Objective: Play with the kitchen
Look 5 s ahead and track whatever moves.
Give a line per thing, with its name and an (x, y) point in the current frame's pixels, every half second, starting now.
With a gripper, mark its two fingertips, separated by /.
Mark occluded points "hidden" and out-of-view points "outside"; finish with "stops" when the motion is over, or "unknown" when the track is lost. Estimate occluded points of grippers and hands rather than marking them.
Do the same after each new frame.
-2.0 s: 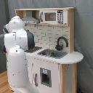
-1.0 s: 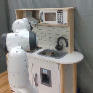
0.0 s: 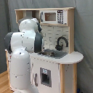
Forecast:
small silver metal pot: (49, 54) (49, 54) (49, 54) (49, 54) (49, 54) (49, 54) (49, 53) (49, 53) (50, 53) (49, 52) (46, 48)
white robot gripper: (43, 49)/(37, 47) (46, 51)/(40, 49) (49, 53)/(43, 51) (49, 54)/(44, 51) (49, 56)/(44, 53) (48, 56)/(45, 55) (47, 54)/(46, 53) (47, 52)/(46, 51) (47, 52)/(46, 52) (46, 51)/(45, 51) (42, 48)/(41, 47)

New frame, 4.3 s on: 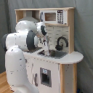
small silver metal pot: (50, 53) (47, 50) (43, 46) (39, 45) (33, 42) (29, 41) (26, 41) (23, 41) (23, 41) (23, 41) (23, 42)
white robot gripper: (47, 53)/(46, 52) (44, 49)/(42, 48) (40, 45)/(39, 44) (35, 44)/(34, 43) (30, 41)/(29, 40) (26, 40)/(25, 39) (22, 40)/(21, 39) (20, 40)/(19, 39) (19, 40)/(18, 39) (20, 40)/(19, 40) (20, 41)/(19, 40)

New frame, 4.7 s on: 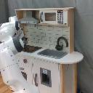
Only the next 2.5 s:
small silver metal pot: (23, 41) (23, 42) (23, 44) (24, 44) stops
white robot gripper: (20, 40)/(19, 40) (20, 41)/(19, 41) (20, 42)/(19, 42) (21, 43)/(19, 43) (23, 43)/(18, 44) (24, 43)/(17, 44)

